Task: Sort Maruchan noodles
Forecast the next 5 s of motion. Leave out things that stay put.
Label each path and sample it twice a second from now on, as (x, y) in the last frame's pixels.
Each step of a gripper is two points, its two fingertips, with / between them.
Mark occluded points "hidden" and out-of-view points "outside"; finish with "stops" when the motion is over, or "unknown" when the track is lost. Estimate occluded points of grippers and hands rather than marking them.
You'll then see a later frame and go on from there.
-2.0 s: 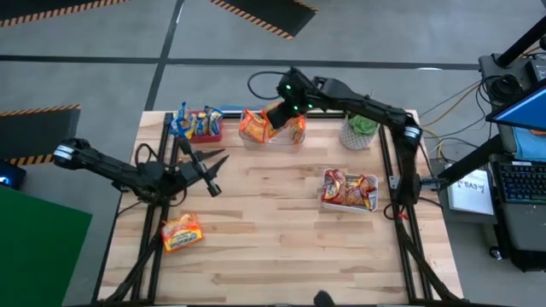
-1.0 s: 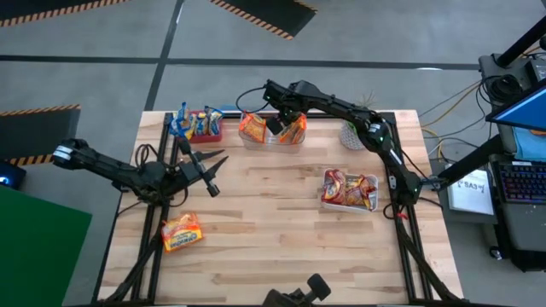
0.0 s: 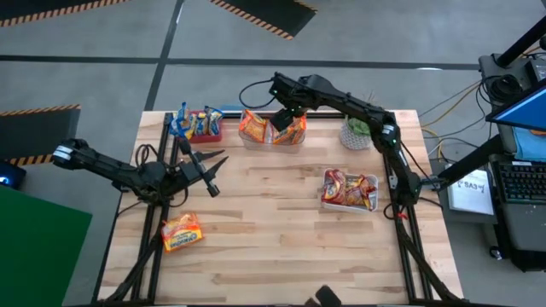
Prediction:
orange Maruchan noodle packet: (182, 232) (182, 232) (182, 232) (182, 232) (182, 232) (182, 232) (184, 232) (225, 215) (247, 209) stops
robot's left gripper: (225, 151)/(228, 156) (225, 151)/(228, 156) (227, 153)/(230, 157) (237, 162)/(239, 166) (221, 200)/(222, 204) (187, 219)/(189, 223) (188, 225)/(190, 229) (232, 209)/(232, 213) (260, 200)/(260, 204) (242, 199)/(243, 203) (233, 203)/(239, 209)
robot's right gripper: (287, 119)/(294, 113) (277, 149)/(281, 141) (282, 180)/(283, 171) (290, 182)/(291, 174) stops

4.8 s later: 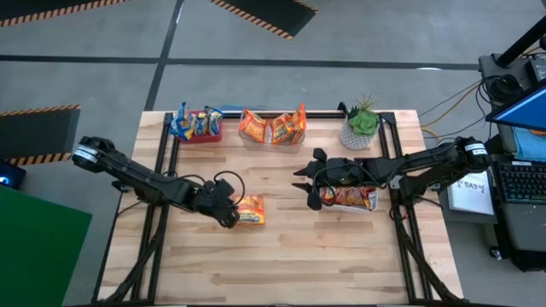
orange Maruchan noodle packet: (249, 210) (249, 210) (249, 210) (252, 210) (255, 196) (257, 148) (259, 120) (260, 123) (260, 127) (262, 132) (264, 133)
robot's left gripper: (234, 202)/(237, 207) (230, 202)/(240, 209) (235, 205)/(245, 212) (244, 210)/(246, 212) (256, 195)/(256, 195) (264, 135)/(264, 135) (257, 114)/(257, 114) (261, 116)/(261, 116) (262, 116)/(263, 117) (264, 118)/(267, 121) (258, 130)/(261, 134)
robot's right gripper: (292, 183)/(293, 175) (293, 185)/(295, 176) (293, 185)/(295, 177) (293, 185)/(295, 177) (296, 182)/(296, 174) (299, 182)/(300, 174) (299, 182)/(300, 174) (299, 182)/(300, 174) (299, 182)/(300, 174) (299, 183)/(300, 174) (304, 185)/(305, 177)

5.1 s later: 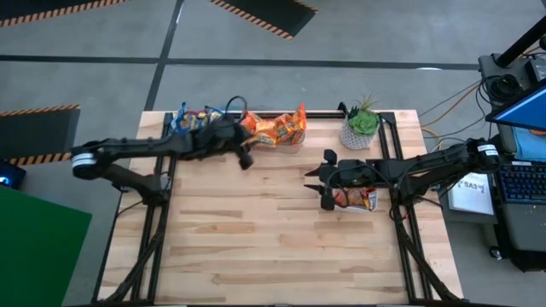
robot's left gripper: (256, 135)/(258, 140) (237, 150)/(238, 155) (224, 152)/(226, 157) (217, 158)/(218, 163) (215, 164)/(215, 168) stops
robot's right gripper: (304, 185)/(304, 176) (312, 182)/(313, 173) (326, 179)/(326, 171) (340, 179)/(340, 170) (347, 180)/(346, 171) (347, 181)/(347, 172) (348, 173)/(349, 165) (347, 166)/(349, 159) stops

